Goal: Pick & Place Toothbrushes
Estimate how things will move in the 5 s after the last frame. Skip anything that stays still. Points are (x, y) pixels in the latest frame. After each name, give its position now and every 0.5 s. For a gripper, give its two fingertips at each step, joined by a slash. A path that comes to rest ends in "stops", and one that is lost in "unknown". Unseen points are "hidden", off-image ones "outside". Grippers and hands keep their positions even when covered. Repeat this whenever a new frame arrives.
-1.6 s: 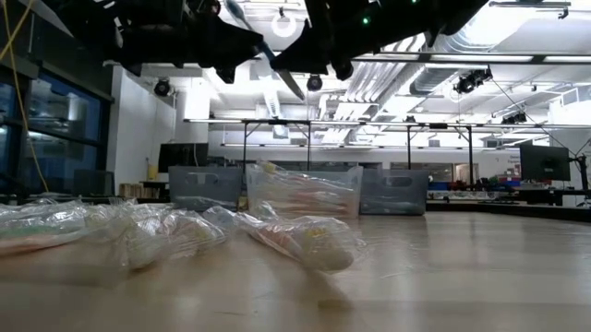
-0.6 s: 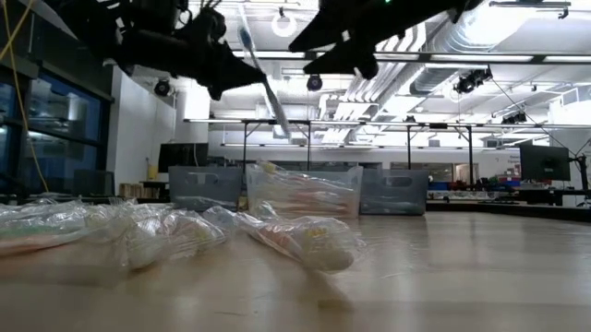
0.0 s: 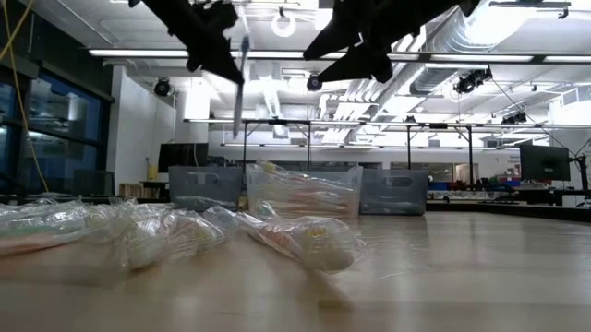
blue wrapped toothbrush: (242, 74) (223, 110) (208, 143) (203, 163) (198, 183) (199, 192) (199, 192) (199, 192) (197, 192) (187, 193) (180, 193)
grey plastic bin: (206, 189) (206, 189) (206, 189) (204, 189) (203, 189) (203, 189) (203, 189) (203, 189) (201, 189) (189, 189) (181, 189)
robot's left gripper: (241, 85)/(241, 85) (215, 130)/(215, 130) (211, 143)/(212, 143) (206, 161)/(210, 160) (205, 161)/(210, 159) (221, 153)/(226, 152) (226, 162)/(231, 161) (225, 171)/(229, 171) (225, 177)/(229, 177) (223, 186)/(225, 186) (213, 173)/(213, 173)
robot's right gripper: (304, 58)/(318, 79) (304, 58)/(318, 79) (304, 58)/(318, 79) (304, 58)/(318, 79) (304, 58)/(318, 79) (305, 60)/(319, 81) (306, 62)/(320, 83) (305, 64)/(319, 85) (304, 71)/(318, 90) stops

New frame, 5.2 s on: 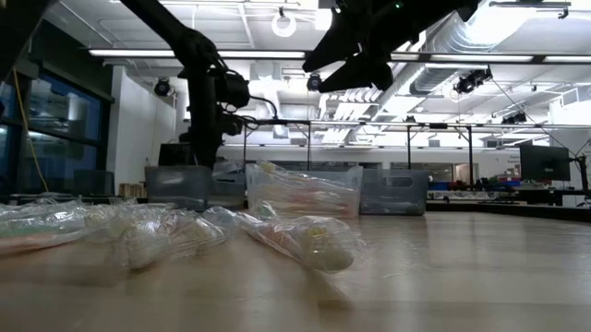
orange wrapped toothbrush: (32, 210) (32, 210) (32, 210) (32, 210) (32, 210) (32, 210) (32, 210) (32, 210) (31, 208) (28, 201) (150, 139)
robot's left gripper: (208, 174)/(208, 174) (209, 171)/(212, 171) (218, 146)/(223, 145) (227, 126)/(226, 124) (170, 165)/(174, 162) (87, 178)/(99, 177) (50, 181)/(66, 182) (28, 201)/(46, 206) (35, 213)/(45, 216) (55, 206)/(57, 206) (204, 110)/(204, 110)
robot's right gripper: (304, 70)/(318, 90) (304, 70)/(318, 90) (310, 74)/(326, 97) (340, 86)/(357, 104) (389, 80)/(406, 87) (400, 88)/(417, 92) (399, 87)/(416, 92) (399, 85)/(416, 90) (398, 81)/(415, 88) (395, 78)/(413, 86) (355, 79)/(372, 87)

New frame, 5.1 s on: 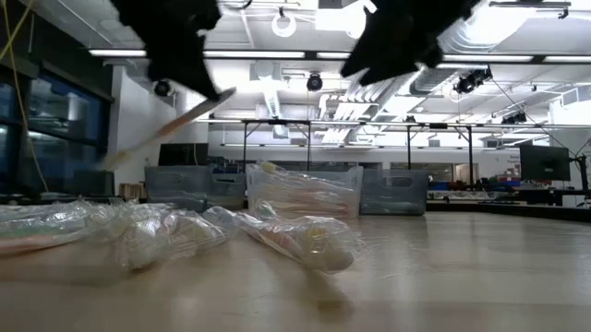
orange wrapped toothbrush: (167, 130) (254, 85) (268, 82) (274, 84) (285, 91) (315, 88) (323, 115) (316, 146) (307, 170) (300, 182) (299, 183)
robot's left gripper: (219, 101)/(219, 100) (281, 46)/(281, 45) (288, 38)/(288, 37) (293, 43)/(293, 43) (271, 53)/(272, 48) (229, 69)/(229, 65) (222, 95)/(222, 92) (216, 102)/(215, 99) (216, 102)/(215, 99) (214, 104)/(213, 101) (172, 117)/(173, 114)
robot's right gripper: (343, 76)/(361, 84) (287, 67)/(304, 82) (264, 56)/(277, 72) (272, 71)/(272, 72) (280, 82)/(281, 83) (307, 75)/(307, 76) (314, 111)/(315, 112) (309, 145)/(309, 146) (304, 175)/(305, 175) (304, 161)/(310, 165) (302, 120)/(310, 128)

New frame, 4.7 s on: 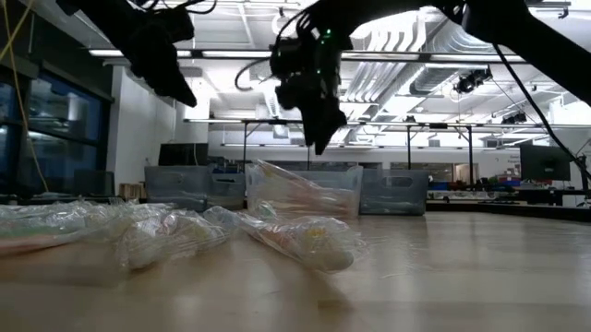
robot's left gripper: (196, 106)/(196, 103) (145, 130)/(146, 127) (59, 163)/(66, 158) outside outside outside outside outside (34, 151)/(34, 151) (201, 40)/(201, 40) (262, 22)/(262, 22)
robot's right gripper: (311, 146)/(320, 154) (300, 106)/(307, 113) (310, 107)/(317, 112) (315, 121)/(326, 122) (329, 139)/(338, 137) (326, 135)/(335, 132) (322, 128)/(331, 126) (322, 127)/(331, 126) (318, 117)/(327, 122) (275, 44)/(281, 66) (238, 37)/(248, 60)

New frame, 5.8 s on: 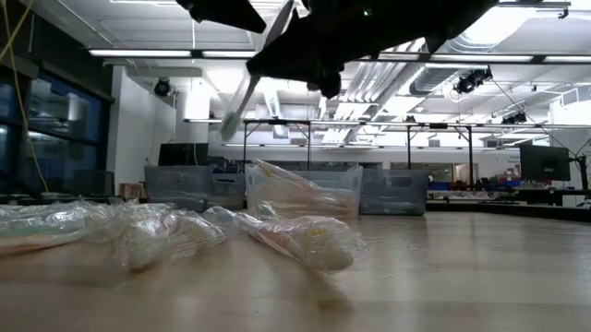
green wrapped toothbrush: (257, 71) (311, 76) (358, 82) (374, 109) (379, 149) (381, 163) (382, 171) (385, 178) (387, 183) (388, 189) (388, 191)
robot's left gripper: (264, 29)/(264, 28) (218, 35)/(220, 33) (183, 76)/(186, 77) (166, 100)/(170, 100) (164, 105)/(167, 104) (163, 105)/(167, 104) (163, 105)/(167, 104) (163, 105)/(167, 104) (163, 105)/(167, 104) (160, 108)/(163, 107) (155, 111)/(158, 111)
robot's right gripper: (249, 65)/(250, 66) (300, 81)/(300, 82) (352, 85)/(353, 85) (376, 116)/(376, 116) (385, 157)/(386, 158) (388, 169)/(388, 170) (387, 170)/(387, 170) (391, 177)/(392, 178) (394, 171)/(403, 174) (363, 121)/(372, 127) (337, 121)/(349, 125)

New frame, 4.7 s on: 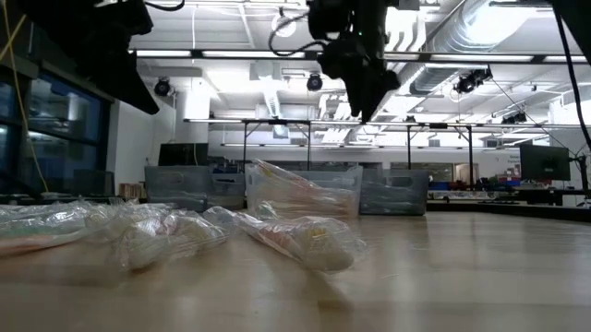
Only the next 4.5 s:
green wrapped toothbrush: (279, 218) (279, 218) (279, 218) (279, 218) (284, 220) (353, 158) (378, 112) (380, 133) (382, 155) (384, 174)
robot's right gripper: (358, 117)/(367, 122) (307, 129)/(321, 136) (280, 168)/(300, 175) (258, 198)/(281, 203) (265, 222)/(276, 223) (298, 174)/(298, 174) (340, 128)/(340, 128) (341, 146)/(342, 146) (345, 182)/(345, 182) (357, 180)/(357, 180)

